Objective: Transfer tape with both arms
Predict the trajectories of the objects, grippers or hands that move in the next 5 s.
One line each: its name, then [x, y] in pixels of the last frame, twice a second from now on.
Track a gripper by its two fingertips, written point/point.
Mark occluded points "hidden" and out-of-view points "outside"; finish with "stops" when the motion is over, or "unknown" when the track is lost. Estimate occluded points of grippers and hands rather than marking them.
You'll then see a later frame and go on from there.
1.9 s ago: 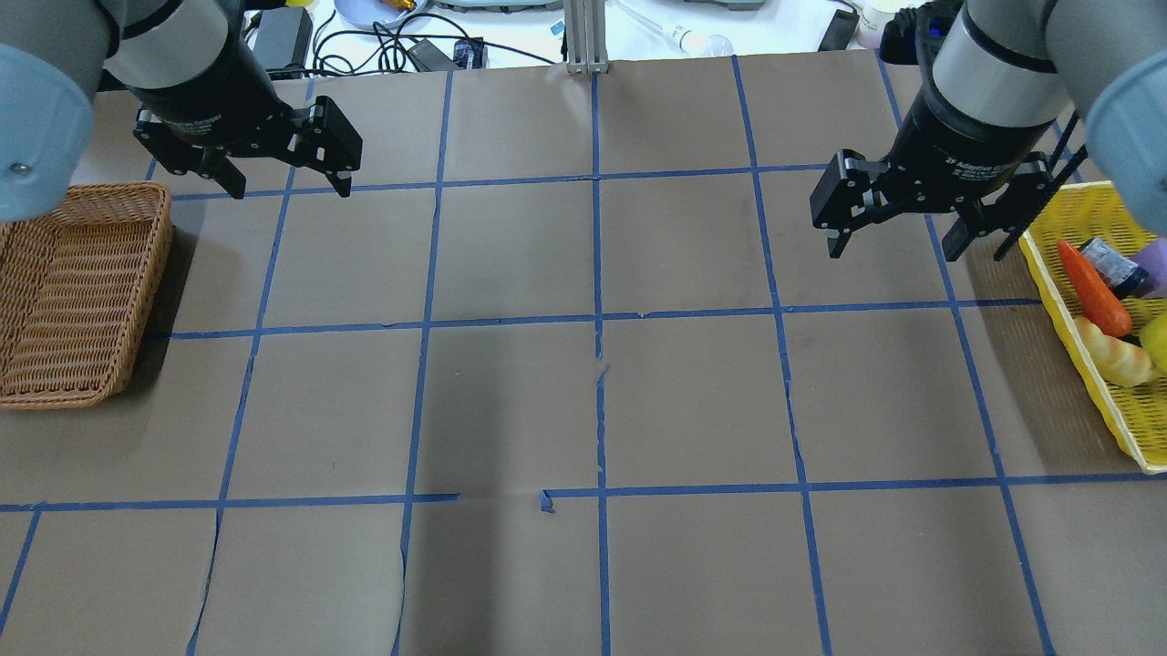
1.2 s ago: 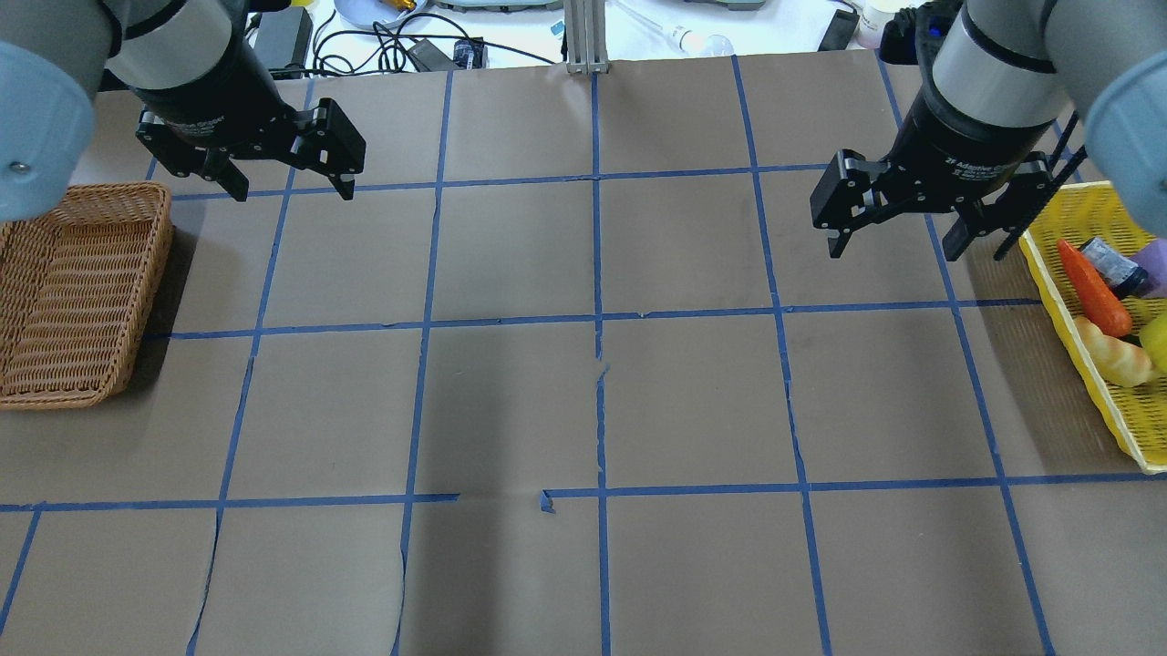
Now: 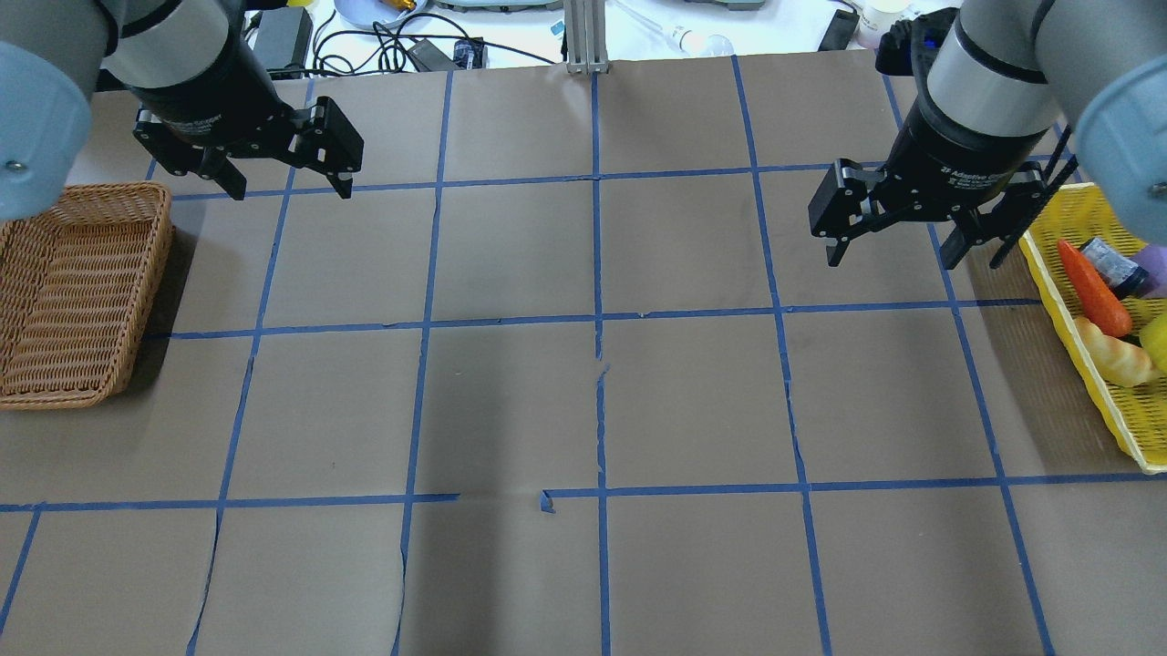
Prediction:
yellow tape roll: [1163, 341] [1163, 341] [1163, 341] [1163, 341] [1163, 341] [1163, 341] [1163, 341] hidden hidden [1079, 242] [893, 241]
robot's right gripper: [835, 258]/[940, 262] [836, 258]/[941, 262] [903, 237]/[1006, 232] [1103, 251]/outside outside outside [1158, 351]/outside outside outside [1043, 249]/[1061, 246] [831, 239]/[850, 239]

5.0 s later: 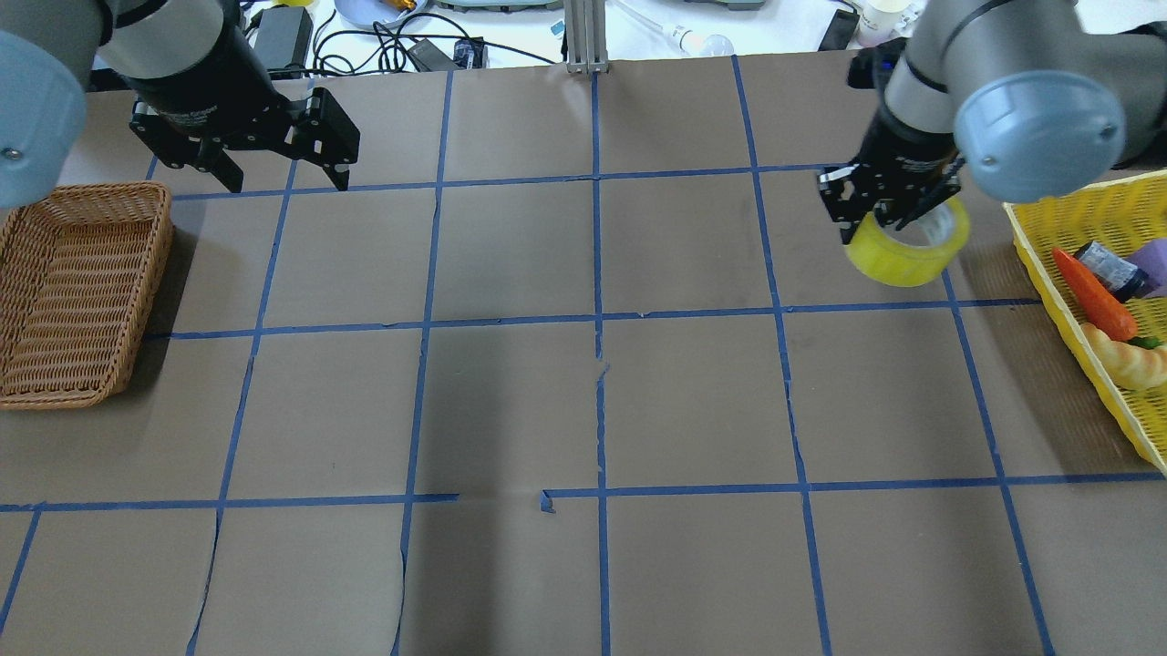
yellow tape roll: [906, 239] [716, 267] [644, 298] [614, 314] [610, 315] [609, 315] [609, 315] [609, 315] [609, 315] [611, 315] [607, 296]
robot's left gripper: [245, 186]/[341, 182] [244, 185]/[341, 180] [245, 187]/[342, 183] [245, 187]/[342, 183] [244, 187]/[341, 183] [260, 194]/[355, 191] [340, 220]/[422, 216] [485, 271]/[552, 264] [537, 292]/[598, 286] [562, 310]/[616, 305] [572, 300]/[593, 298]
robot's right gripper: [846, 238]/[865, 238] [666, 256]/[684, 258] [592, 290]/[607, 293] [574, 307]/[589, 310] [552, 284]/[611, 297] [613, 240]/[686, 253] [734, 230]/[820, 233] [793, 229]/[889, 229] stops

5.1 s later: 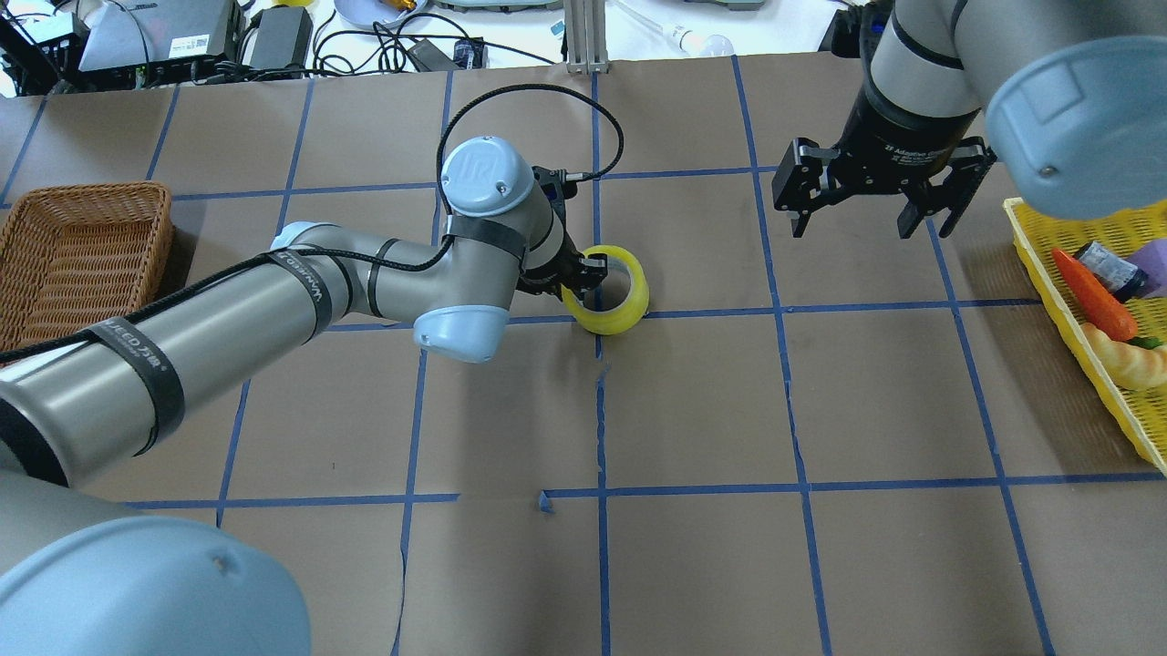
yellow tape roll: [605, 290] [482, 232] [345, 235] [207, 246] [88, 257] [91, 272] stops
robot's left gripper: [564, 292]/[582, 290] [451, 240]/[466, 238] [250, 177]/[265, 176] [77, 205]/[91, 207] [55, 255]/[67, 257] [62, 266]/[74, 269] [43, 224]/[91, 231] [186, 146]/[260, 141] [321, 159]/[407, 156] [235, 173]/[328, 163] [238, 193]/[331, 181]

